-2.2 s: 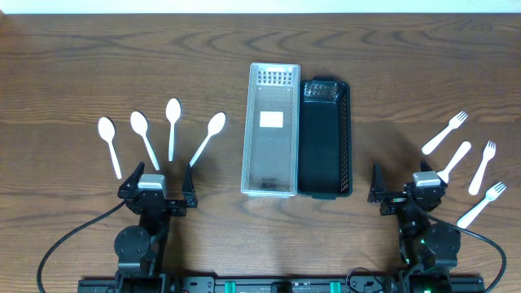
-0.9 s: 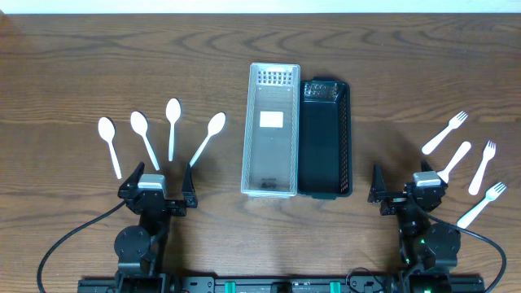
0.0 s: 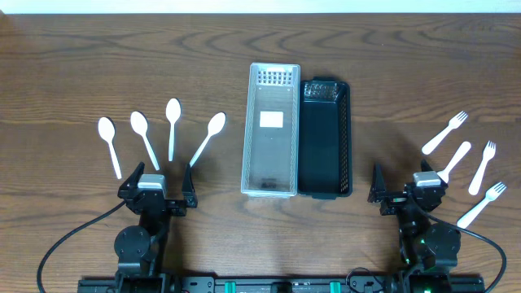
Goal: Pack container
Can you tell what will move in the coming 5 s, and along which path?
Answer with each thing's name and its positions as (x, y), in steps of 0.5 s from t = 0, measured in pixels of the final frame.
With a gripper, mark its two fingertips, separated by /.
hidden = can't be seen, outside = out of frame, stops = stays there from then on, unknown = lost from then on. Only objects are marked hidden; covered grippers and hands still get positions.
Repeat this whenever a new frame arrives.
robot's right gripper: (376, 164)/(419, 161) (376, 164)/(419, 161) (376, 164)/(419, 161) (376, 164)/(419, 161) (376, 164)/(419, 161) (376, 164)/(419, 161) (376, 164)/(419, 161) (376, 164)/(419, 161) (376, 164)/(419, 161) (376, 164)/(417, 163) (384, 144)/(426, 150)

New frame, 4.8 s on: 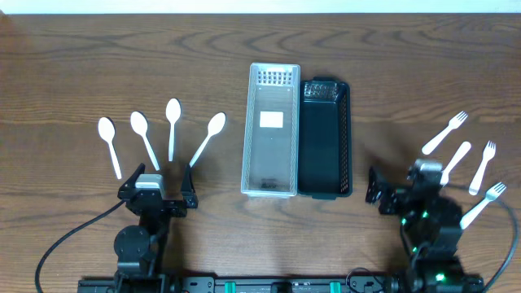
white plastic fork: (445, 133) (445, 133) (445, 133) (445, 133) (445, 133) (445, 133) (445, 133) (445, 133) (444, 132) (443, 131) (417, 127)
robot's left gripper: (144, 165)/(187, 165) (131, 160)/(177, 155) (138, 150)/(183, 144) stops
robot's right gripper: (371, 168)/(410, 170) (406, 120)/(447, 134) (443, 111)/(478, 135) (451, 108)/(483, 135) (430, 117)/(460, 140) (431, 118)/(462, 140) (428, 121)/(459, 143) (433, 125)/(453, 139) (440, 127)/(448, 133) (444, 127)/(446, 129) (428, 116)/(430, 118)

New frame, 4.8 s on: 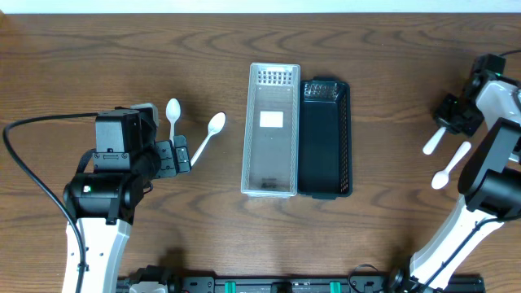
white plastic fork: (442, 130) (381, 121) (319, 112) (318, 136) (314, 140) stops
robot's right gripper: (442, 126)/(444, 127) (390, 74)/(392, 74) (316, 107)/(319, 107) (313, 127)/(323, 128) (376, 76)/(397, 85) (463, 132)/(481, 154) (441, 153)/(459, 175) (434, 157)/(454, 175) (421, 159)/(444, 176) (420, 162)/(443, 180) (425, 165)/(438, 175)

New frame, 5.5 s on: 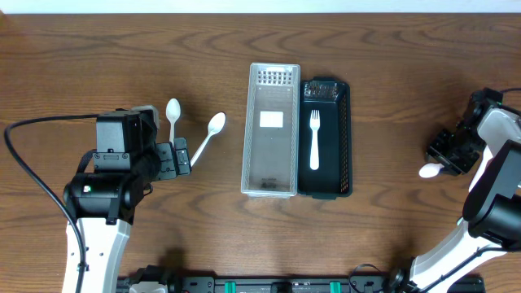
white plastic spoon: (446, 164) (443, 160) (442, 161) (435, 150) (422, 130) (410, 111) (326, 100) (322, 121) (327, 129) (332, 137) (333, 138)
robot's right gripper: (428, 160)/(440, 170) (433, 162)/(438, 166) (426, 167)/(438, 175) (426, 170)/(435, 177) (428, 165)/(437, 172) (395, 120)/(405, 124) (319, 116)/(330, 117) (314, 133)/(324, 134) (325, 102)/(345, 103) (401, 89)/(435, 105) (493, 124)/outside

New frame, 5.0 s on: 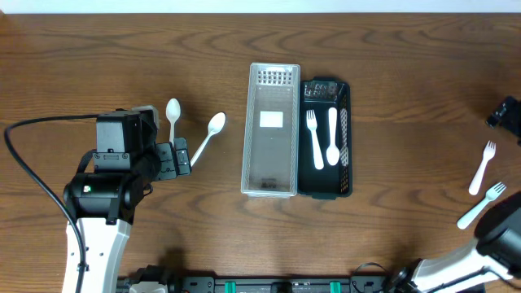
white plastic fork: (482, 168) (482, 168) (482, 168) (482, 168) (480, 167) (460, 143) (401, 116) (330, 128) (325, 148) stops
robot's right gripper: (493, 124)/outside (483, 144)/(517, 169) (475, 147)/(506, 170) (485, 151)/(500, 162) (489, 151)/(495, 156) (465, 134)/(471, 139) (385, 82)/(393, 84) (320, 113)/(328, 113) (314, 128)/(327, 130) (351, 77)/(371, 83) (480, 133)/(501, 159)

